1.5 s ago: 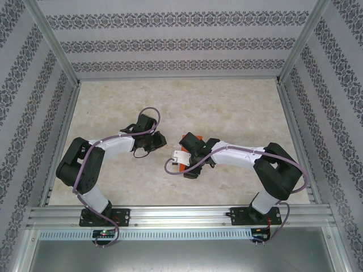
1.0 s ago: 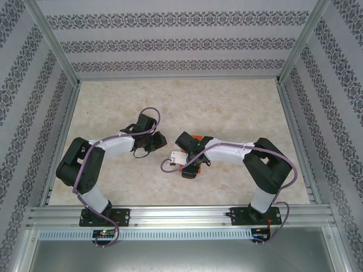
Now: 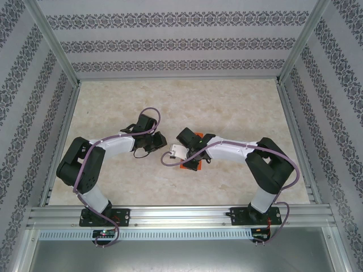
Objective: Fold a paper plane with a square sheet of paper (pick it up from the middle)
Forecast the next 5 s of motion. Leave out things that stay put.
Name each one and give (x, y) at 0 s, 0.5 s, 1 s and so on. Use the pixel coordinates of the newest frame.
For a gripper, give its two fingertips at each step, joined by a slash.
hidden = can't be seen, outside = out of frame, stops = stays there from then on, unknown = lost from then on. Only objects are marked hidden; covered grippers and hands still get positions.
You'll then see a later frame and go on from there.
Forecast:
robot's left gripper: (163, 145)/(165, 144) (172, 146)/(176, 144) (177, 149)/(183, 147) (178, 149)/(183, 147) (179, 152)/(185, 150) (182, 153)/(187, 151) (182, 153)/(188, 151) stops
robot's right gripper: (186, 163)/(186, 163) (197, 147)/(203, 148) (194, 148)/(200, 151) (195, 152)/(202, 155) stops

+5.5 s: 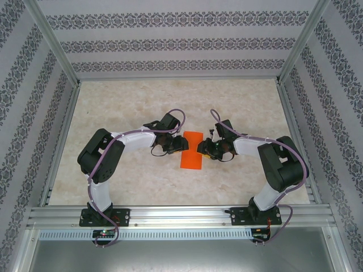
robot's left gripper: (180, 151)/(186, 149) (180, 154)/(188, 152) (183, 155)/(190, 153) (185, 154)/(192, 152) (186, 151)/(193, 149) (184, 151)/(192, 148) (182, 146)/(190, 143) (179, 147)/(188, 144) (182, 147)/(190, 144) (184, 147)/(191, 145) (187, 147)/(193, 144)

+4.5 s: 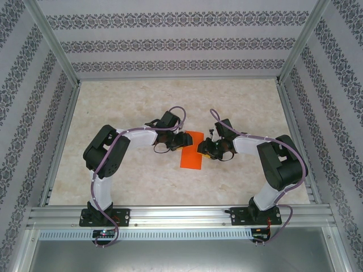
orange folded paper: (192, 150) (192, 149) (192, 149) (192, 149) (192, 149) (192, 149) (184, 148) stops
robot's left gripper: (184, 147)/(191, 145) (187, 147)/(193, 144) (189, 145)/(192, 144) (189, 145)/(192, 143) (190, 144)/(193, 142) (189, 145)/(192, 143) (174, 135)/(181, 132) (166, 146)/(167, 145) (170, 153)/(170, 153) (171, 158)/(171, 158) (171, 158)/(171, 158)
robot's right gripper: (197, 153)/(202, 155) (197, 152)/(202, 155) (199, 151)/(205, 152) (179, 166)/(189, 159) (182, 166)/(189, 160) (187, 160)/(187, 160) (179, 154)/(179, 154) (176, 155)/(176, 155) (175, 155)/(175, 155) (176, 155)/(176, 155) (185, 154)/(185, 154)

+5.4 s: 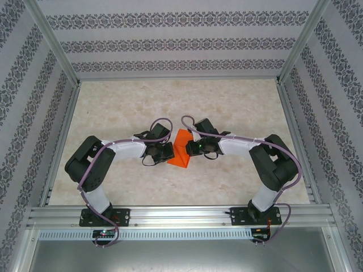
robot's left gripper: (172, 158)/(172, 158) (172, 158)/(172, 158) (172, 158)/(172, 158) (172, 158)/(172, 158) (171, 158)/(172, 157) (176, 146)/(179, 145) (182, 146)/(184, 145) (180, 149)/(182, 148) stops
robot's right gripper: (187, 151)/(187, 151) (187, 151)/(187, 151) (188, 152)/(188, 152) (188, 152)/(188, 152) (188, 152)/(188, 152) (188, 152)/(188, 152) (188, 152)/(188, 152) (188, 151)/(188, 151) (189, 146)/(193, 146) (181, 151)/(181, 151) (181, 154)/(181, 154)

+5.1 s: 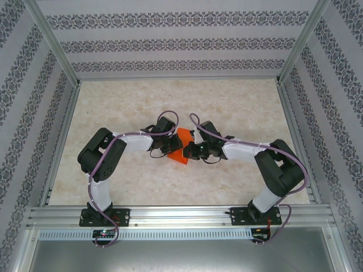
robot's right gripper: (182, 156)/(182, 156) (181, 156)/(181, 156) (182, 160)/(182, 160) (183, 160)/(183, 160) (181, 165)/(182, 165) (182, 166)/(183, 166) (179, 158)/(179, 158) (184, 165)/(185, 165) (180, 158)/(181, 158) (182, 161)/(182, 161) (182, 161)/(182, 161)

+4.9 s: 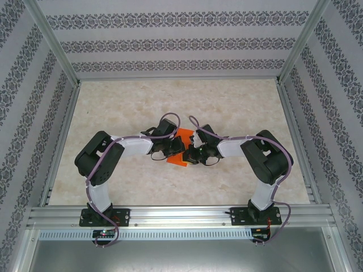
robot's left gripper: (183, 151)/(184, 151) (181, 151)/(182, 151) (178, 148)/(179, 148) (174, 143)/(175, 142) (167, 135)/(168, 135) (182, 145)/(182, 145) stops
robot's right gripper: (182, 161)/(182, 161) (182, 162)/(182, 162) (182, 161)/(182, 161) (182, 161)/(182, 161) (182, 161)/(182, 161) (182, 161)/(182, 161) (178, 154)/(178, 154) (178, 158)/(178, 158) (183, 162)/(183, 162) (182, 157)/(182, 157) (180, 154)/(180, 154)

